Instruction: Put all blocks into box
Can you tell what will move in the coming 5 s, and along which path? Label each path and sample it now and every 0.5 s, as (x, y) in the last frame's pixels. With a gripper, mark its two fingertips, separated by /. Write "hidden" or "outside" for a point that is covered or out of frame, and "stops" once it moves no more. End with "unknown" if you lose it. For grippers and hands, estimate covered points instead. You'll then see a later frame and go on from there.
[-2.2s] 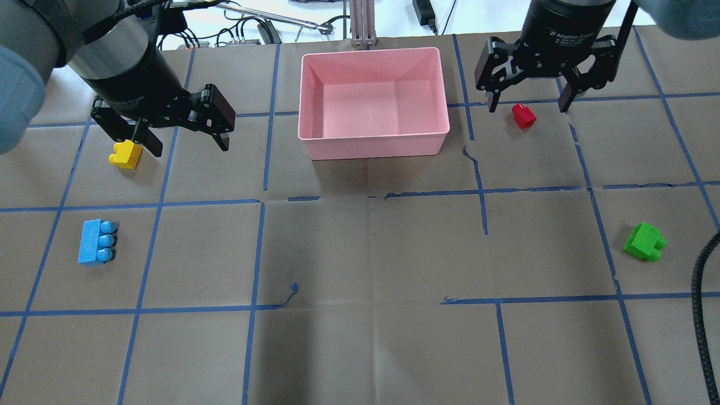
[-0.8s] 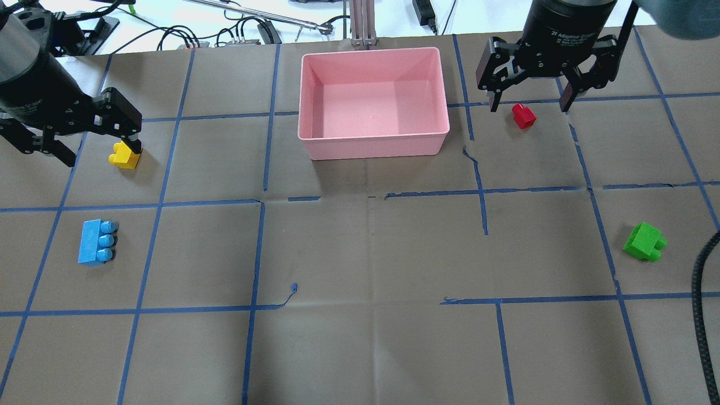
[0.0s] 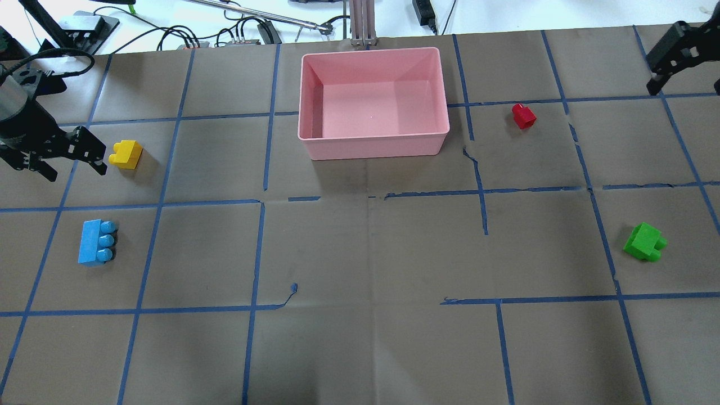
blue block: (98, 242) (98, 242) (98, 242) (98, 242) (98, 242) (121, 204) (143, 166) (204, 130) (284, 97) (329, 89) (345, 105)
green block: (645, 242) (645, 242) (645, 242) (645, 242) (645, 242) (645, 242) (645, 242) (652, 233) (663, 219) (666, 166) (636, 104)
robot's left gripper: (57, 179)/(103, 172) (69, 209)/(109, 202) (80, 229)/(118, 221) (86, 239)/(123, 232) (94, 244)/(120, 239) (94, 234)/(119, 230) (128, 170)/(152, 171) (219, 108)/(243, 115) (286, 82)/(311, 88) (328, 82)/(351, 88) (330, 81)/(356, 88)
robot's right gripper: (651, 92)/(713, 93) (700, 119)/outside (684, 164)/outside (651, 201)/(700, 220) (633, 214)/(677, 233) (626, 225)/(671, 244) (626, 231)/(670, 249) (634, 239)/(664, 251) (645, 225)/(677, 237) (652, 164)/(687, 172) (620, 99)/(657, 102)

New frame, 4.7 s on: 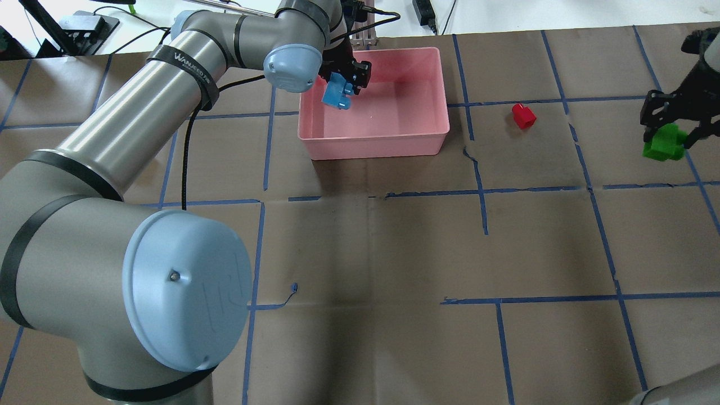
blue block: (338, 91) (349, 113) stops
green block: (665, 142) (621, 85) (549, 81) (477, 77) (426, 84) (416, 115) stops
yellow block: hidden hidden hidden hidden (125, 154) (125, 154) (124, 155) (120, 162) (136, 162) (135, 155) (189, 97)
robot's left gripper: (333, 83)/(356, 89) (318, 75)/(349, 83) (223, 65)/(262, 68) (136, 89)/(174, 93) (97, 112)/(130, 121) (106, 131)/(135, 144) (113, 139)/(140, 151) (123, 146)/(138, 151) (128, 145)/(128, 145) (134, 132)/(134, 132) (177, 86)/(177, 86)
robot's right gripper: (647, 139)/(682, 145) (602, 85)/(638, 86) (528, 64)/(562, 64) (436, 68)/(466, 67) (403, 87)/(430, 86) (393, 87)/(432, 86) (398, 75)/(440, 75) (457, 67)/(499, 64) (493, 67)/(530, 59) (504, 83)/(537, 73) (507, 97)/(538, 88)

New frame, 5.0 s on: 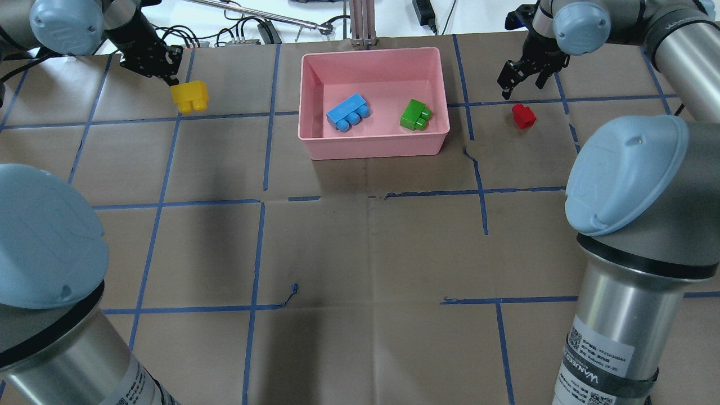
yellow block: (189, 97) (260, 76) (310, 68) (319, 85) (327, 102) stops
red block: (523, 116) (523, 116) (524, 113) (528, 106) (532, 98) (531, 53) (496, 45) (450, 76) (403, 107) (372, 128) (372, 128)
robot's left gripper: (177, 86)/(177, 86) (251, 54)/(251, 54) (298, 56)/(302, 55) (288, 68)/(320, 59) (252, 82)/(297, 75) (216, 95)/(268, 90) (198, 102)/(255, 98) (171, 126)/(230, 120) (165, 131)/(225, 125) stops
robot's right gripper: (507, 97)/(538, 88) (510, 107)/(540, 97) (510, 113)/(536, 105) (513, 114)/(531, 109) (520, 95)/(530, 92) (516, 51)/(528, 47) (457, 44)/(470, 42) (400, 79)/(413, 79) (388, 87)/(418, 87) (401, 73)/(443, 73) (460, 74)/(510, 72)

